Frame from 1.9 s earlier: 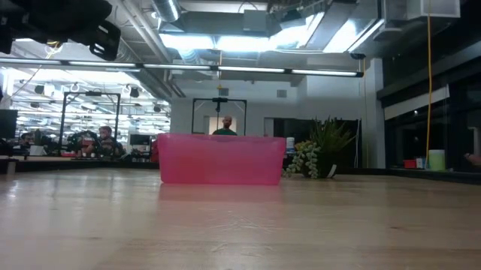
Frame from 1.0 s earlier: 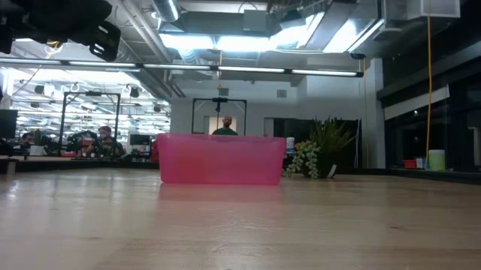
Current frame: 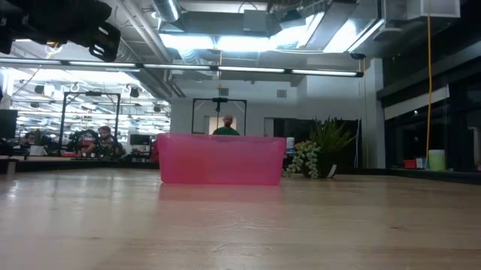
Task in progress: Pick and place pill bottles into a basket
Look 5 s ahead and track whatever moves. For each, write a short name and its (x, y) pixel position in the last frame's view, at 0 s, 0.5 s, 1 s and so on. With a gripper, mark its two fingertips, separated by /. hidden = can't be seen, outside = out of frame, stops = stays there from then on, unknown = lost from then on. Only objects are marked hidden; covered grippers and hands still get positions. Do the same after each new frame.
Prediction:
orange pill bottle: hidden hidden hidden hidden hidden hidden hidden hidden hidden (286, 57) (276, 63)
robot's left gripper: (109, 10)/(108, 9) (109, 12)/(109, 12) (112, 16)/(112, 15) (112, 17)/(111, 16) (111, 20)/(111, 20) (111, 20)/(111, 20) (111, 20)/(111, 20) (111, 20)/(111, 20) (110, 19)/(110, 19) (109, 26)/(109, 26) (113, 27)/(113, 27)
robot's right gripper: outside outside outside outside outside outside outside outside outside (294, 33)/(282, 50) (268, 63)/(262, 72)

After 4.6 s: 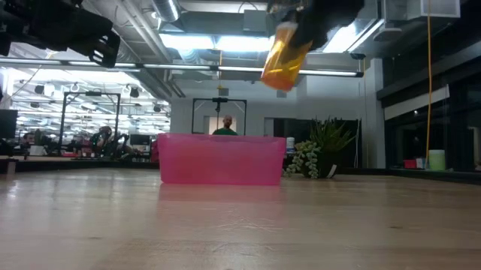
orange pill bottle: (286, 57) (274, 65) (261, 73) (252, 87) (247, 111) (245, 128) (241, 139) (239, 147) (240, 150) stops
robot's left gripper: (110, 25)/(109, 24) (116, 30)/(116, 29) (133, 41)/(133, 41) (137, 44)/(136, 43) stops
robot's right gripper: (294, 46)/(283, 60) (262, 63)/(257, 72) (253, 69)/(252, 78) (246, 67)/(248, 77) (244, 104)/(246, 111) (243, 116)/(247, 122) (238, 133)/(243, 138) (236, 137)/(241, 141) (237, 146)/(242, 148) stops

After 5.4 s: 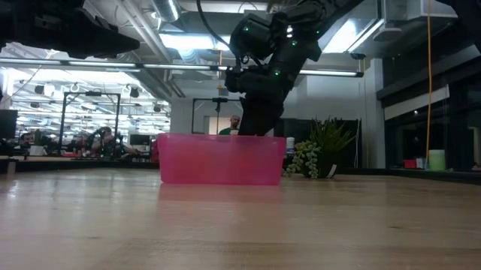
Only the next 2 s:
orange pill bottle: (240, 151) (238, 150) (238, 150) (236, 165) (236, 170)
robot's right gripper: (238, 146)/(242, 149) (236, 145)/(240, 148) (236, 145)/(240, 147) (235, 144)/(240, 148) (239, 121)/(242, 126)

